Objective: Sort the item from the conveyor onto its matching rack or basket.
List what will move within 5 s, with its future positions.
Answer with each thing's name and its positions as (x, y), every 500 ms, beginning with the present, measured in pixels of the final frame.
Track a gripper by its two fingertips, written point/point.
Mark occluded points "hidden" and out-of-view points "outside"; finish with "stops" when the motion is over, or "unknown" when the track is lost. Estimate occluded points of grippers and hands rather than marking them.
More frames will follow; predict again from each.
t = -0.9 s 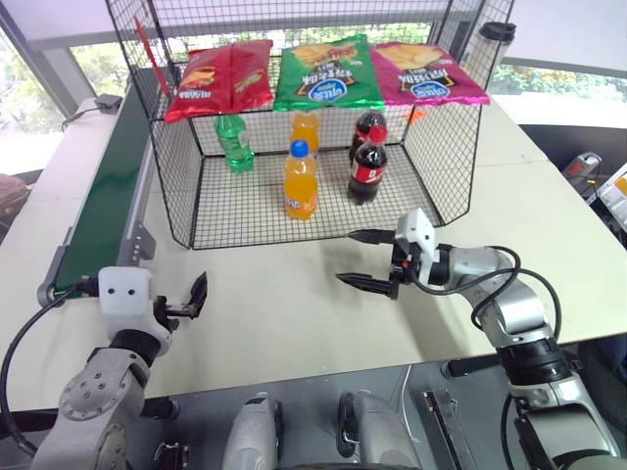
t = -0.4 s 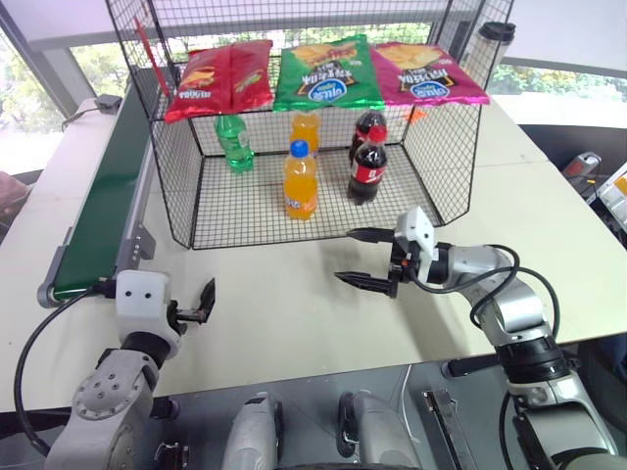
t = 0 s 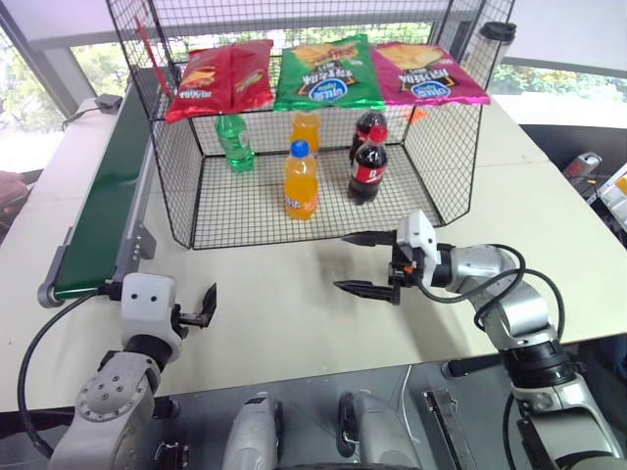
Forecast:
green soda bottle with yellow cap: hidden hidden hidden (122, 88) (112, 109) (103, 143) (86, 180) (73, 206) (59, 232) (56, 251) (69, 243)
left gripper: (145, 286)/(216, 282) (141, 287)/(211, 283) (133, 283)/(205, 278) (120, 275)/(194, 269) (78, 255)/(157, 243) (41, 266)/(118, 253) (45, 266)/(122, 255) (44, 263)/(116, 250) (42, 259)/(109, 246) (44, 258)/(105, 244) (60, 253)/(119, 241)
right gripper: (341, 238)/(332, 283) (330, 246)/(326, 296) (326, 249)/(323, 301) (326, 250)/(323, 301) (323, 245)/(321, 297) (319, 246)/(319, 302) (320, 246)/(319, 302) (322, 246)/(321, 300) (323, 247)/(322, 299) stops

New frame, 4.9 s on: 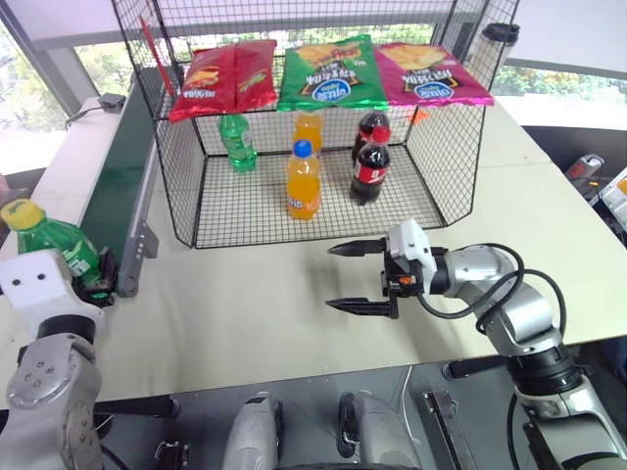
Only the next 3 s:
green soda bottle with yellow cap: (59, 252) (110, 211) (181, 195) (236, 182) (243, 183) stops
left gripper: (49, 260)/(108, 247) (104, 225)/(164, 216) (171, 210)/(219, 209) (224, 194)/(260, 193) (232, 194)/(265, 193) (215, 216)/(259, 216) (197, 238)/(253, 240)
right gripper: (327, 251)/(324, 303) (329, 242)/(324, 292) (332, 226)/(319, 271) (329, 212)/(313, 256) (337, 196)/(315, 234) (336, 202)/(315, 240) (335, 207)/(316, 246)

